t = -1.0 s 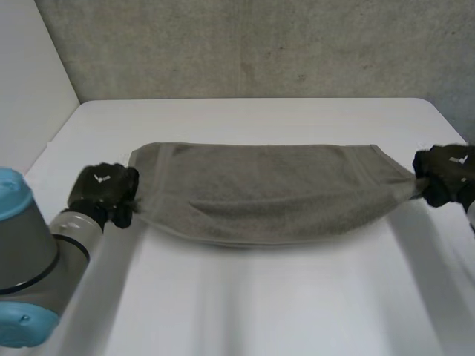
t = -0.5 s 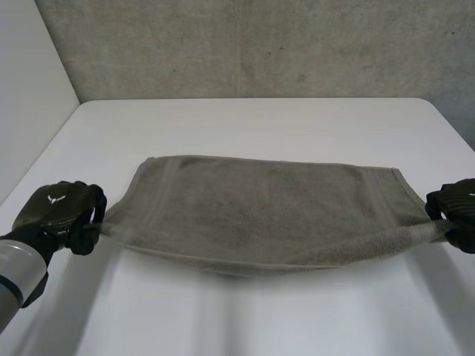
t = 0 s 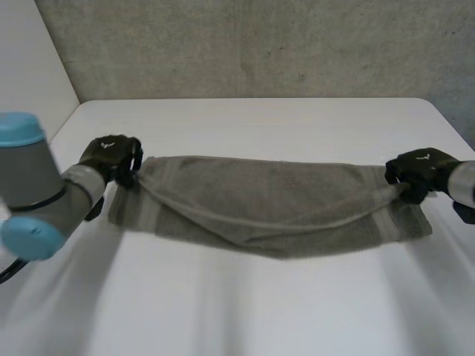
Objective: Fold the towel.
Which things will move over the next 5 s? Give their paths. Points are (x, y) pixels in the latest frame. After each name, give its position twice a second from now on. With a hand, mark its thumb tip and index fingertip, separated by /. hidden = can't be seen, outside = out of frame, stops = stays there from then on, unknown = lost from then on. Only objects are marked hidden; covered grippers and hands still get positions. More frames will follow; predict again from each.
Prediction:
gray towel: (269, 204) (275, 191) (275, 188) (290, 191) (306, 193) (304, 194) (290, 195) (277, 196) (272, 198) (267, 199) (263, 200)
left robot hand: (134, 181)/(137, 170) (159, 156)/(161, 145) (148, 172)/(149, 113) (145, 184)/(145, 123) (142, 196)/(142, 134) (146, 201)/(146, 138) (154, 203)/(156, 138) (162, 204)/(165, 138) (190, 212)/(197, 147) (218, 220)/(228, 156) (235, 225)/(246, 162)
right robot hand: (404, 196)/(392, 182) (393, 175)/(386, 150) (408, 185)/(397, 131) (434, 172)/(423, 135) (459, 159)/(448, 139) (440, 169)/(432, 154) (392, 193)/(387, 175) (344, 217)/(341, 196) (326, 224)/(317, 190) (308, 230)/(293, 184) (297, 234)/(279, 180)

